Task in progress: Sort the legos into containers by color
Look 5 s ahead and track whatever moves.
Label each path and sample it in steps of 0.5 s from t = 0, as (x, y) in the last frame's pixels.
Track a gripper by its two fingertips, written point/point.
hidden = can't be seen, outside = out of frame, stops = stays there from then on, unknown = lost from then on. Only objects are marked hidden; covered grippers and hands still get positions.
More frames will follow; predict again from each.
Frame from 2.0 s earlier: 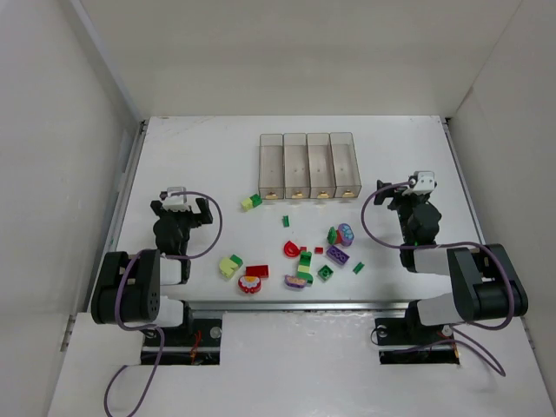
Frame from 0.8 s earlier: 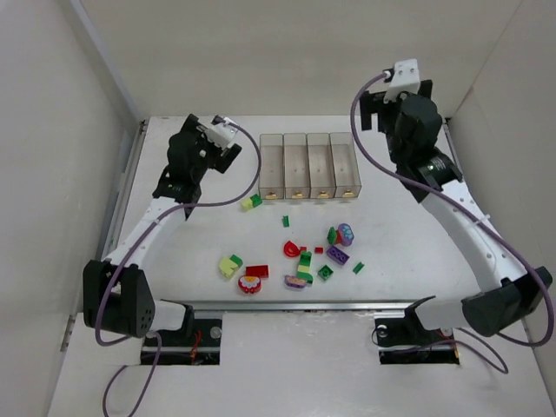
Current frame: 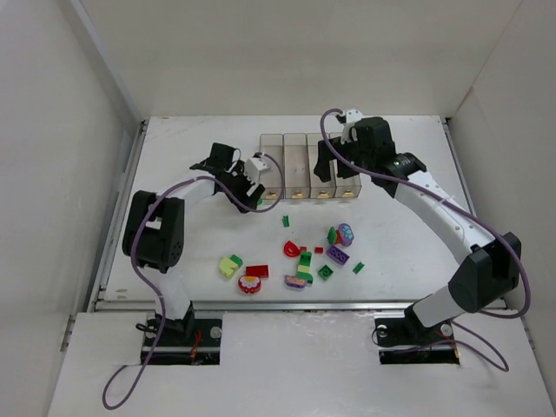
small lime brick: hidden hidden hidden (259, 151) (269, 175) (274, 185) stops
green square brick: (256, 201) (256, 201) (256, 201) (256, 201) (256, 201) (256, 201) hidden hidden hidden (306, 163) (302, 183)
robot's left gripper: (245, 192)/(256, 208) (247, 201)/(249, 204) (226, 189)/(229, 194) (271, 152)/(274, 155) (266, 152)/(280, 164) (244, 190)/(253, 207) (249, 194)/(260, 207) (252, 199)/(256, 204) (251, 144)/(257, 150) (299, 162)/(304, 168) (290, 160)/(305, 177)
robot's right gripper: (314, 170)/(341, 162) (314, 169)/(340, 160) (304, 162)/(328, 153) (301, 153)/(326, 147) (295, 162)/(319, 153) (298, 170)/(323, 161) (301, 171)/(326, 163) (301, 171)/(327, 163) (313, 161)/(341, 159) (331, 166)/(359, 168) (331, 166)/(360, 167)

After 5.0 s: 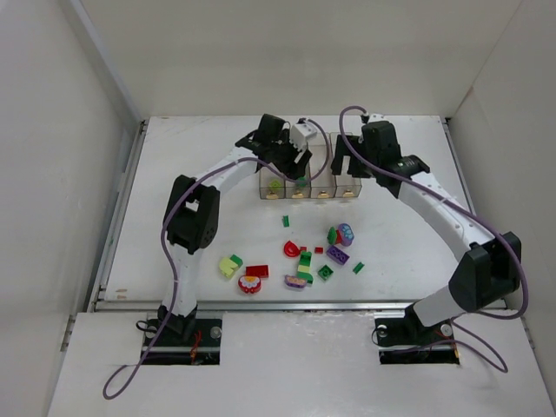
small green brick: (236, 260) (236, 260) (236, 260) (236, 260) hidden hidden hidden (268, 158) hidden hidden (288, 156)
robot's left gripper: (293, 161)/(305, 174) (252, 158)/(268, 180) (216, 237)/(228, 264) (226, 251)/(237, 278) (224, 256)/(234, 278) (228, 254)/(235, 269) (239, 213)/(247, 228) (259, 157)/(269, 175) (269, 157)/(279, 175) (267, 157)/(278, 174) (250, 198)/(261, 212)
robot's right gripper: (332, 165)/(361, 167) (319, 173)/(349, 169) (303, 193)/(331, 185) (304, 192)/(332, 185) (304, 192)/(332, 185) (303, 194)/(331, 187) (312, 150)/(340, 146) (279, 154)/(301, 143) (267, 161)/(285, 153) (267, 162)/(275, 158) (276, 154)/(284, 153)

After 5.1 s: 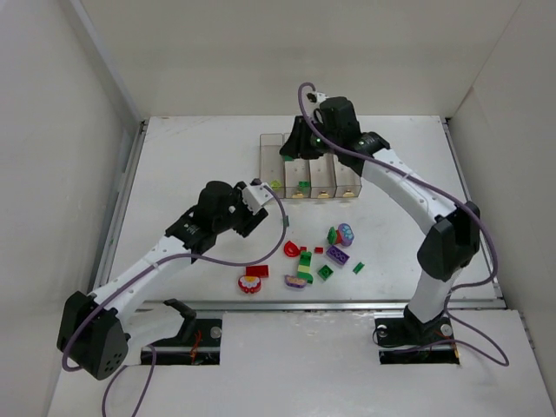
small green brick: (288, 156) (298, 169) (293, 188) stops
robot's left gripper: (249, 203)/(259, 217) (249, 205)/(259, 217) (255, 200)/(265, 213) (262, 176)/(271, 193) (264, 174)/(273, 191) (264, 174)/(273, 190) (258, 167)/(276, 198) (249, 173)/(268, 199) (257, 179)/(267, 193) (255, 181)/(265, 194) (240, 209)/(251, 220)
robot's right gripper: (280, 151)/(289, 151) (292, 166)/(301, 166) (285, 169)/(310, 167) (263, 174)/(282, 162) (259, 185)/(275, 177) (260, 184)/(266, 181) (258, 183)/(264, 180) (258, 182)/(264, 179) (258, 182)/(264, 180) (262, 178)/(268, 176) (276, 151)/(283, 152)

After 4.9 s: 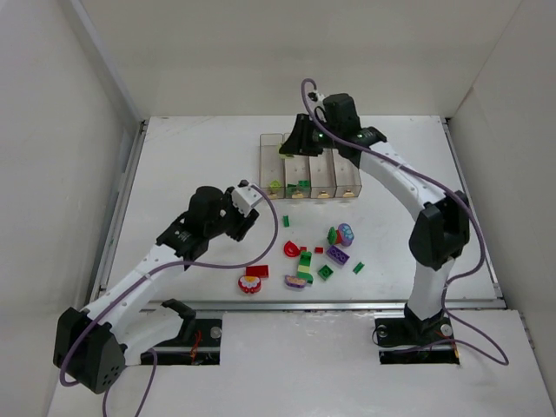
lime curved brick: (286, 155) (276, 161) hidden (272, 162) stops
long green brick: (305, 259) (305, 259) (305, 259) (305, 259) (305, 259) (305, 259) (305, 259) (305, 259) (305, 259) (307, 258) (307, 225)
green and lime brick stack: (304, 274) (304, 274) (304, 274) (304, 274) (304, 274) (304, 274) (304, 274) (304, 274) (304, 274) (304, 274) (289, 272)
purple and orange curved piece: (295, 281) (295, 281) (295, 281) (295, 281) (295, 281) (295, 281) (295, 281) (295, 279) (295, 279) (295, 279) (285, 269)
robot's left gripper: (242, 210)/(252, 221) (236, 205)/(247, 214) (264, 148)/(273, 157) (262, 154)/(276, 175) (252, 134)/(272, 158) (242, 169)/(263, 193) (230, 197)/(242, 207) (224, 202)/(236, 211) (223, 204)/(235, 213) (223, 204)/(235, 213) (225, 203)/(245, 221)
robot's right gripper: (280, 150)/(287, 151) (267, 160)/(288, 163) (289, 138)/(309, 141) (307, 143)/(330, 144) (335, 185)/(360, 185) (337, 220)/(356, 220) (299, 254)/(314, 242) (299, 253)/(310, 243) (299, 256)/(309, 245) (305, 258)/(312, 250) (301, 247)/(303, 245)

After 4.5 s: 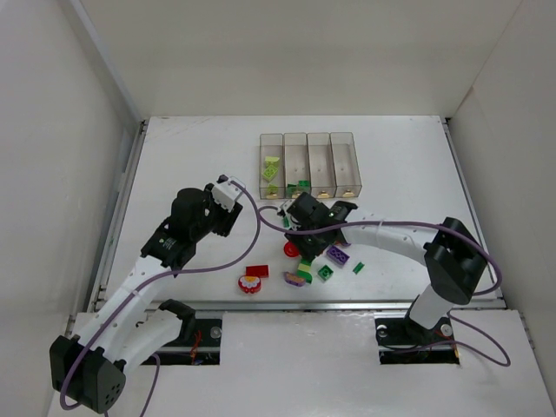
long green brick: (307, 258) (307, 224) (308, 189) (301, 172) (296, 168) stops
green and lime brick stack: (304, 274) (288, 272) (272, 271) (268, 270) (268, 270) (268, 270) hidden hidden hidden hidden hidden
purple and orange curved piece: (295, 279) (284, 269) (274, 259) (271, 256) (271, 256) hidden hidden hidden hidden hidden hidden
red rectangular brick: (257, 271) (247, 267) (237, 263) stops
robot's left gripper: (223, 204)/(235, 213) (225, 203)/(245, 221) (229, 196)/(247, 214) (223, 199)/(243, 216) (218, 199)/(241, 215) (183, 195)/(211, 203) (182, 199)/(211, 207) (199, 203)/(219, 213) (241, 207)/(249, 226) (245, 209)/(252, 228) (253, 197)/(264, 223)
robot's right gripper: (305, 258)/(312, 250) (300, 247)/(303, 245) (300, 206)/(303, 205) (293, 160)/(312, 160) (289, 181)/(316, 173) (268, 270)/(292, 254) (264, 277)/(281, 267) (269, 263)/(278, 258) (265, 232)/(275, 227) (267, 225)/(276, 219) (308, 208)/(318, 200)

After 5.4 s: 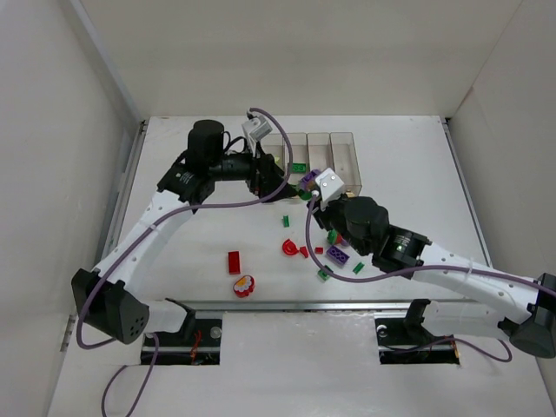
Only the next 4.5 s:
green and lime brick stack: (302, 192) (303, 192) (303, 192) hidden hidden hidden hidden hidden (325, 162) (324, 162)
purple and orange curved piece: (309, 179) (309, 178) (309, 175) (312, 163) (316, 151) (318, 167) (320, 176) stops
robot's left gripper: (285, 173)/(297, 192) (295, 174)/(308, 186) (305, 182)/(308, 185) (298, 152)/(303, 154) (310, 149)/(316, 150) (311, 156)/(323, 158) (318, 146)/(328, 150) (311, 143)/(311, 165) (320, 155)/(317, 176) (322, 155)/(323, 159)
robot's right gripper: (309, 199)/(318, 191) (306, 200)/(316, 191) (305, 201)/(314, 193) (313, 208)/(323, 202) (352, 167)/(364, 166) (360, 169)/(372, 169) (351, 173)/(362, 170) (336, 180)/(347, 175) (322, 174)/(332, 170) (319, 175)/(329, 171)

